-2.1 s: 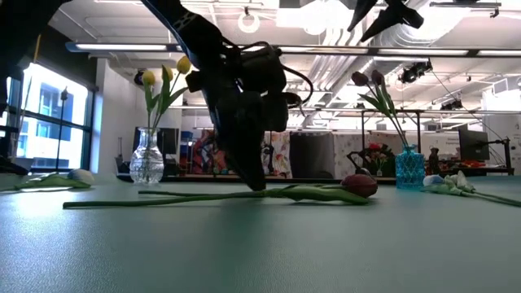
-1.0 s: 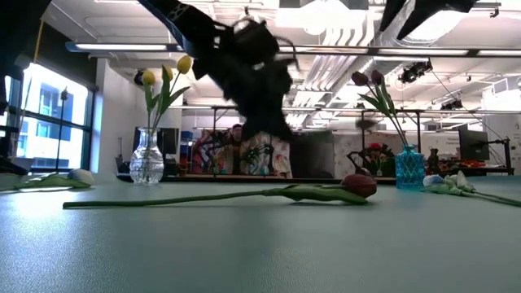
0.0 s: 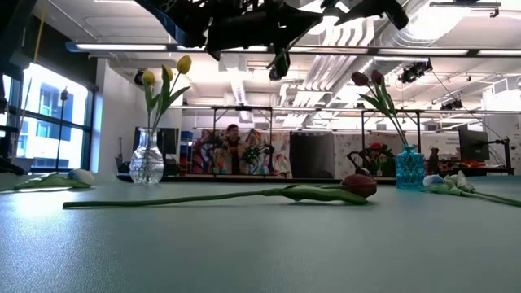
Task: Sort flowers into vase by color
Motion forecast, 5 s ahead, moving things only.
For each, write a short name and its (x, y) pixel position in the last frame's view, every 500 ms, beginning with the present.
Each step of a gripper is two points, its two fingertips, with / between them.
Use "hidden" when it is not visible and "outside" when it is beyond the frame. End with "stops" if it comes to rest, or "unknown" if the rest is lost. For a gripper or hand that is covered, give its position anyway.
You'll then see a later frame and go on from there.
red tulip: (308, 31) (319, 23) (364, 30) (406, 49) (410, 69) (405, 79) (406, 84) (407, 97) (400, 105) (396, 111) (396, 112)
robot's left gripper: (322, 18)/(322, 18) (322, 18)/(322, 18) (315, 59)/(316, 51) (315, 61)/(316, 53) (315, 65)/(316, 58) (314, 67)/(315, 59) (314, 68)/(315, 61) (314, 71)/(315, 64) (314, 71)/(315, 64) (306, 85)/(308, 78) (285, 110)/(287, 104)
robot's right gripper: (322, 8)/(333, 24) (317, 21)/(320, 25) (363, 39)/(363, 39) (404, 56)/(404, 55) (415, 62)/(415, 62) (404, 78)/(404, 78) (406, 86)/(406, 86) (409, 90)/(409, 90) (399, 94)/(409, 93) (398, 71)/(410, 74) (384, 41)/(392, 50)

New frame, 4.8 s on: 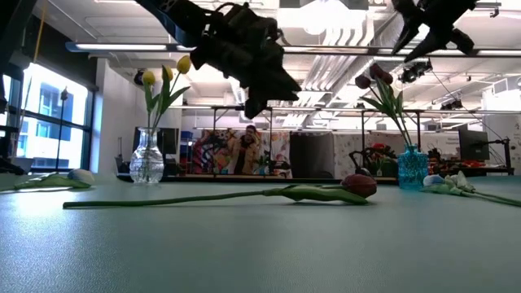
red tulip: (244, 194) (244, 194) (244, 194) (245, 194) (250, 191) (271, 169) (303, 97) (324, 36) (328, 9) stops
robot's left gripper: (297, 97)/(299, 91) (270, 127)/(272, 124) (256, 156)/(262, 147) (248, 205)/(255, 200) (251, 205)/(251, 205) (274, 172)/(275, 172) (310, 97)/(310, 97) (333, 20)/(333, 20) outside stops
robot's right gripper: (393, 55)/(403, 61) (384, 36)/(390, 47) (401, 54)/(405, 63) (411, 45)/(415, 57) (415, 31)/(421, 45) (413, 39)/(419, 52) (394, 1)/(398, 19) outside/(377, 3) outside outside/(329, 12) (324, 6)/(325, 7)

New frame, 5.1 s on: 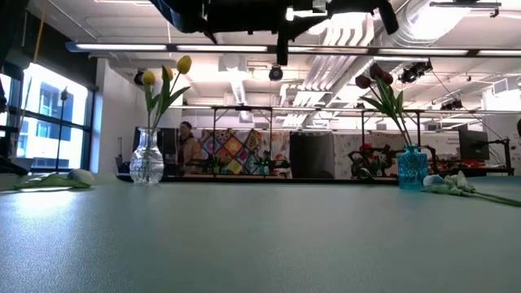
red tulip: (330, 8) (405, 61) (424, 62) (413, 73) (407, 85) (403, 93) (401, 102) (399, 107) stops
robot's left gripper: (334, 12)/(335, 6) (326, 58)/(330, 43) (321, 64)/(326, 51) (319, 67)/(324, 55) (318, 68)/(323, 57) (317, 68)/(322, 57) (318, 69)/(322, 57) (318, 68)/(323, 56) (306, 93)/(312, 82) (244, 141)/(251, 134) (153, 147)/(156, 145)
robot's right gripper: (327, 13)/(327, 13) (399, 58)/(399, 59) (424, 53)/(424, 53) (409, 64)/(410, 64) (406, 72)/(406, 72) (395, 82)/(400, 81) (394, 85)/(404, 84) (396, 72)/(407, 71) (384, 49)/(393, 52) (371, 32)/(378, 40) (357, 53)/(364, 60)

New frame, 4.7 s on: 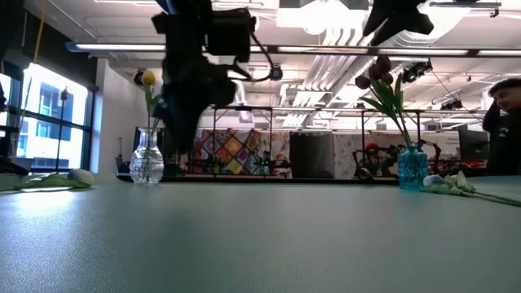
blue tulip: hidden hidden hidden hidden hidden hidden hidden hidden hidden (423, 101) (367, 63)
robot's left gripper: (183, 152)/(189, 149) (138, 141)/(141, 139) (152, 127)/(157, 122) (157, 126)/(162, 121) (161, 126)/(166, 122) (166, 125)/(170, 120) (165, 125)/(169, 120) (167, 125)/(171, 121) (163, 123)/(167, 119) (174, 114)/(179, 108) (233, 39)/(235, 29)
robot's right gripper: (366, 37)/(373, 46) (356, 52)/(363, 60) (402, 73)/(411, 76) outside outside outside outside outside outside (514, 165)/(517, 166) (319, 43)/(319, 43)

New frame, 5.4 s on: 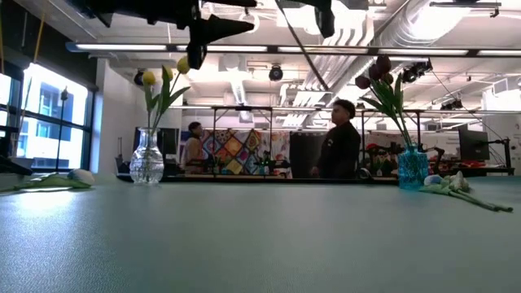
blue tulip: (288, 24) (281, 20) (280, 25) (280, 29) (193, 16) hidden hidden hidden hidden hidden hidden
robot's left gripper: (254, 27)/(256, 8) (276, 17)/outside (279, 2)/outside (279, 4)/(279, 3) outside outside outside outside outside outside outside
robot's right gripper: outside outside outside outside outside outside/(294, 6) outside/(295, 14) (275, 22)/(282, 40) (271, 22)/(281, 40) stops

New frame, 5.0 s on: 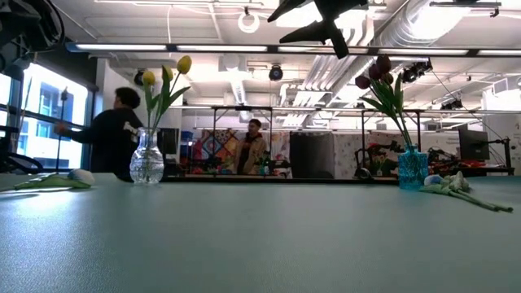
pale blue-white tulip: (50, 181) (50, 181) (50, 181) (50, 181) (50, 181) (50, 181) (50, 181) (50, 181) (50, 181) (70, 183) (90, 185)
robot's left gripper: outside outside outside (16, 69)/(17, 62) (11, 102)/(21, 97) (24, 133)/(35, 134) (26, 154)/(34, 158) outside/(5, 171) (3, 184)/(7, 192) outside (50, 168)/(52, 174)
robot's right gripper: (270, 21)/(280, 39) (269, 21)/(279, 40) (302, 74)/(318, 88) (316, 87)/(332, 98) (308, 94)/(321, 104) (304, 96)/(315, 106) (306, 96)/(315, 106) (307, 98)/(317, 107) (315, 105)/(325, 112) (316, 106)/(326, 112) (320, 109)/(329, 114)

